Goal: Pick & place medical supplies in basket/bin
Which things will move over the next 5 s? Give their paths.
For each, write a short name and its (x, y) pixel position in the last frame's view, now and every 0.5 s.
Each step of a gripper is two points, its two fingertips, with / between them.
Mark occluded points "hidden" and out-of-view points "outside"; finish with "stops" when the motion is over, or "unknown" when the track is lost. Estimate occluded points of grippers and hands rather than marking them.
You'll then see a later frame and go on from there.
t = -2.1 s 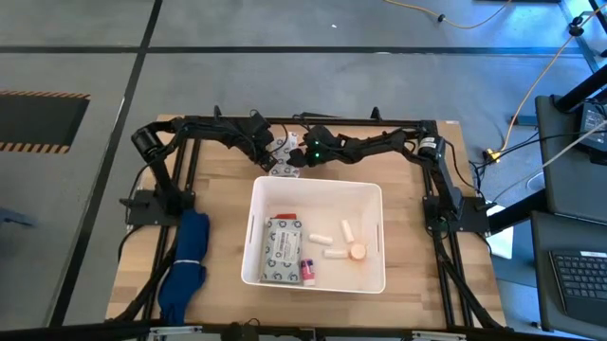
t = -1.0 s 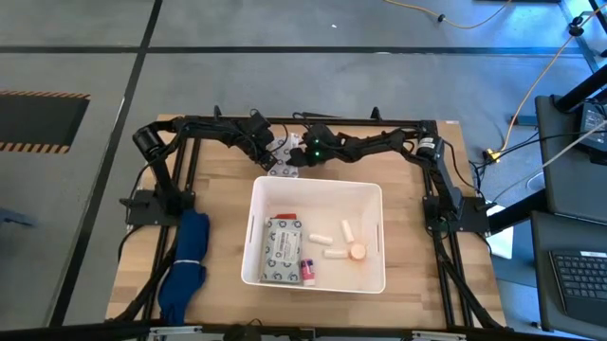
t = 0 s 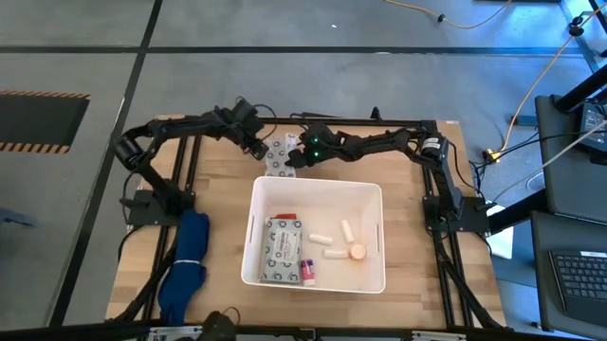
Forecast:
white patterned packet: (281, 154) (273, 146) (277, 114) (278, 158) (279, 203) (280, 247) stops
robot's left gripper: (262, 149)/(264, 150) (252, 122)/(255, 124) (240, 109)/(244, 111) (240, 109)/(243, 112) (237, 120)/(240, 123) (237, 120)/(240, 123) (237, 120)/(240, 123) (237, 120)/(240, 123) (228, 118)/(230, 122) (228, 132)/(228, 136) (222, 124)/(222, 127)
robot's right gripper: (285, 165)/(290, 164) (280, 154)/(284, 152) (286, 126)/(289, 121) (302, 164)/(306, 160) (294, 232)/(302, 229) (283, 253)/(291, 250) (280, 260)/(291, 256) (278, 264)/(295, 260) (297, 240)/(310, 230) (312, 180)/(303, 161) (349, 152)/(342, 132)

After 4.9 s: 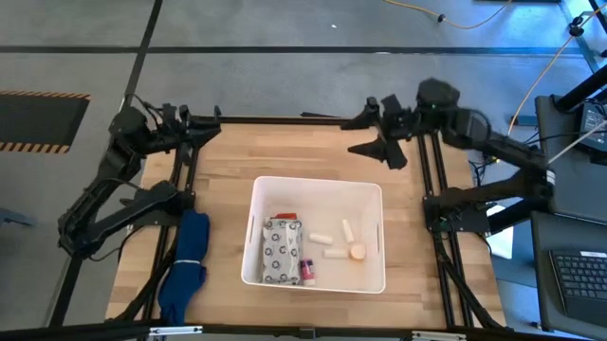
robot's left gripper: (220, 126)/(220, 130) (229, 133)/(229, 135) (229, 144)/(230, 146) (238, 154)/(238, 155) (242, 162)/(243, 163) stops
robot's right gripper: (348, 150)/(340, 128) (379, 147)/(374, 129) (391, 157)/(387, 141) (397, 157)/(393, 142) (399, 155)/(395, 141) (412, 156)/(408, 141) (402, 151)/(405, 137) (394, 155)/(400, 140) (391, 159)/(398, 144) (395, 151)/(405, 137) (398, 149)/(407, 135)

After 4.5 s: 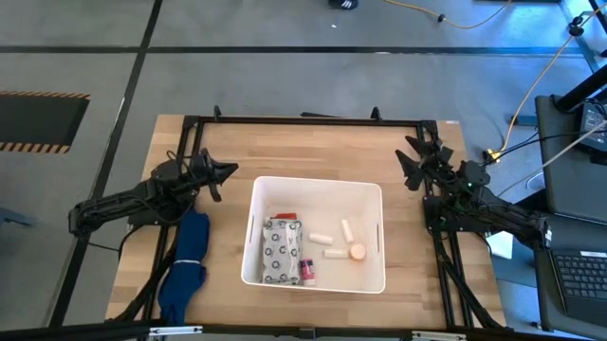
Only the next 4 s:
robot's right gripper: (395, 151)/(405, 137) (398, 149)/(407, 135) (398, 149)/(406, 136) (393, 153)/(401, 140) (386, 163)/(393, 148) (382, 168)/(390, 153) stops

